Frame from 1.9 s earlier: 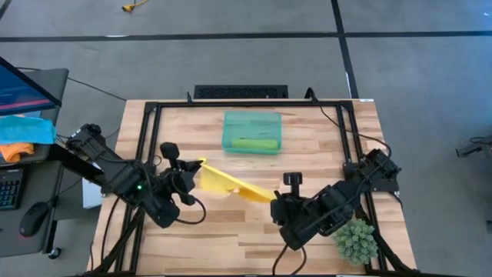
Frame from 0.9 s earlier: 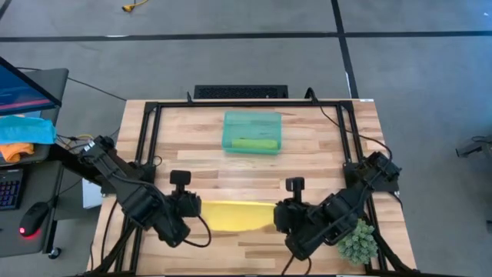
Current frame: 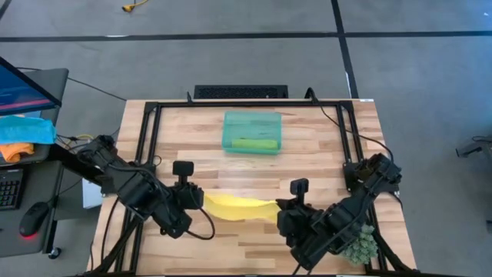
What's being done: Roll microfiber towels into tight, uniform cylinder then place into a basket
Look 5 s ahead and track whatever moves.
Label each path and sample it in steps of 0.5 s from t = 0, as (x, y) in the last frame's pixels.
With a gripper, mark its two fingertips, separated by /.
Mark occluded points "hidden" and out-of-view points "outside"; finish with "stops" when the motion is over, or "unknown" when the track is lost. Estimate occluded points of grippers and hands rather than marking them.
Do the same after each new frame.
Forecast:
yellow microfiber towel: (241, 208) (240, 216) (240, 224) (241, 223) (244, 210) (248, 206) (249, 205) (250, 207) (250, 208) stops
robot's left gripper: (200, 192)/(200, 192) (208, 170)/(208, 170) (191, 209)/(191, 209) (188, 214)/(188, 214) (201, 185)/(201, 185) (211, 186)/(211, 186) (209, 198)/(209, 198) (211, 211)/(211, 211) (211, 212)/(211, 213) (212, 209)/(211, 215) (213, 208)/(212, 214)
robot's right gripper: (277, 201)/(277, 201) (273, 188)/(273, 188) (280, 206)/(280, 206) (280, 216)/(280, 216) (282, 195)/(282, 195) (286, 189)/(286, 189) (279, 204)/(279, 204) (281, 213)/(281, 213) (280, 219)/(280, 219) (282, 225)/(282, 223) (284, 236)/(285, 226)

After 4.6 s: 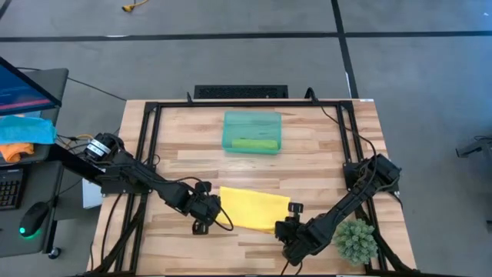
robot's left gripper: (212, 209)/(212, 215) (215, 205)/(215, 211) (230, 204)/(230, 210) (230, 203)/(231, 210) (230, 204)/(230, 210) (229, 209)/(229, 215) (229, 207)/(228, 213) (227, 194)/(228, 200) (229, 173)/(230, 178) (246, 199)/(247, 205) (251, 206)/(251, 212)
robot's right gripper: (282, 227)/(282, 223) (285, 235)/(286, 224) (282, 228)/(284, 220) (280, 221)/(282, 214) (275, 190)/(276, 185) (284, 185)/(285, 182) (282, 191)/(283, 189) (279, 190)/(280, 188) (277, 192)/(278, 190) (282, 196)/(283, 194) (281, 190)/(282, 188)

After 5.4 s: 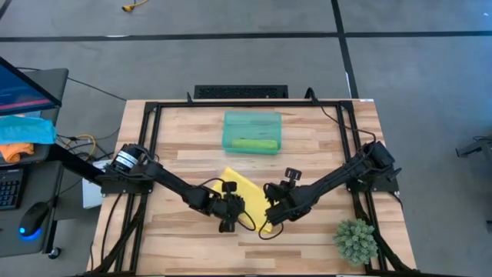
yellow microfiber towel: (248, 200) (233, 198) (225, 197) (226, 197) (226, 197) (230, 199) (233, 202) (235, 205) (237, 209) (238, 209) (243, 206)
robot's left gripper: (237, 205)/(237, 211) (217, 198)/(216, 204) (210, 186)/(210, 191) (196, 174)/(196, 179) (199, 178)/(200, 183) (199, 178)/(200, 184) (201, 178)/(202, 184) (219, 189)/(219, 195) (211, 197)/(211, 203) (208, 200)/(208, 206) (210, 195)/(210, 201)
robot's right gripper: (279, 188)/(280, 185) (278, 190)/(279, 188) (253, 204)/(254, 201) (234, 202)/(235, 200) (234, 193)/(234, 191) (241, 194)/(241, 191) (249, 212)/(251, 210) (261, 198)/(262, 196) (249, 196)/(250, 193) (247, 190)/(248, 188) (254, 192)/(255, 189)

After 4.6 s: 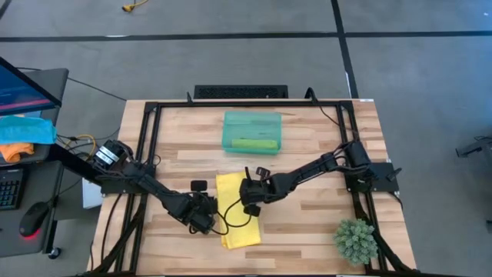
yellow microfiber towel: (238, 209) (244, 205) stops
robot's left gripper: (209, 199)/(209, 205) (210, 195)/(210, 201) (212, 195)/(211, 201) (216, 195)/(216, 202) (217, 195)/(217, 205) (225, 211)/(223, 221) (230, 225)/(226, 235) (231, 229)/(227, 239) (231, 224)/(229, 235) (231, 223)/(228, 233) (229, 229)/(228, 231)
robot's right gripper: (249, 192)/(250, 189) (258, 189)/(259, 187) (260, 187)/(261, 185) (261, 190)/(262, 187) (267, 205)/(268, 203) (264, 223)/(265, 219) (256, 243)/(256, 232) (253, 250)/(252, 238) (255, 244)/(254, 233) (252, 237)/(252, 227) (252, 232)/(252, 231)

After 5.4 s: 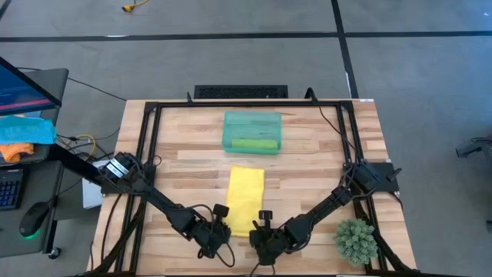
yellow microfiber towel: (244, 202) (244, 207) (244, 212) (244, 216) (246, 211) (246, 209) stops
robot's left gripper: (227, 233)/(227, 233) (224, 238)/(224, 239) (222, 238)/(222, 238) (231, 208)/(231, 208) (235, 198)/(235, 198) (235, 197)/(235, 199) (227, 192)/(227, 199) (239, 210)/(238, 217) (237, 203)/(236, 209) (235, 204)/(235, 210) (231, 204)/(233, 210)
robot's right gripper: (253, 236)/(253, 235) (249, 247)/(249, 247) (246, 257)/(246, 257) (257, 223)/(257, 223) (261, 211)/(262, 210) (261, 207)/(261, 206) (259, 203)/(260, 203) (259, 206)/(260, 204) (257, 205)/(260, 200) (262, 198)/(267, 191) (262, 211)/(264, 205)

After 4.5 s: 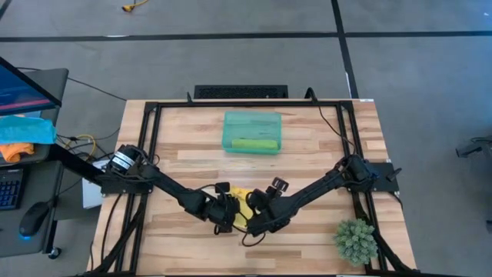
robot's left gripper: (235, 204)/(235, 210) (231, 204)/(233, 210) (231, 203)/(233, 209) (232, 204)/(234, 210) (230, 203)/(231, 209) (229, 206)/(230, 212) (232, 217)/(233, 224) (227, 212)/(227, 219) stops
robot's right gripper: (262, 198)/(267, 191) (262, 211)/(264, 205) (253, 222)/(255, 217) (251, 225)/(253, 219) (257, 223)/(259, 218) (256, 224)/(258, 218) (255, 223)/(257, 218) (255, 223)/(257, 218) (249, 222)/(251, 217) (251, 224)/(253, 220) (252, 226)/(252, 224)

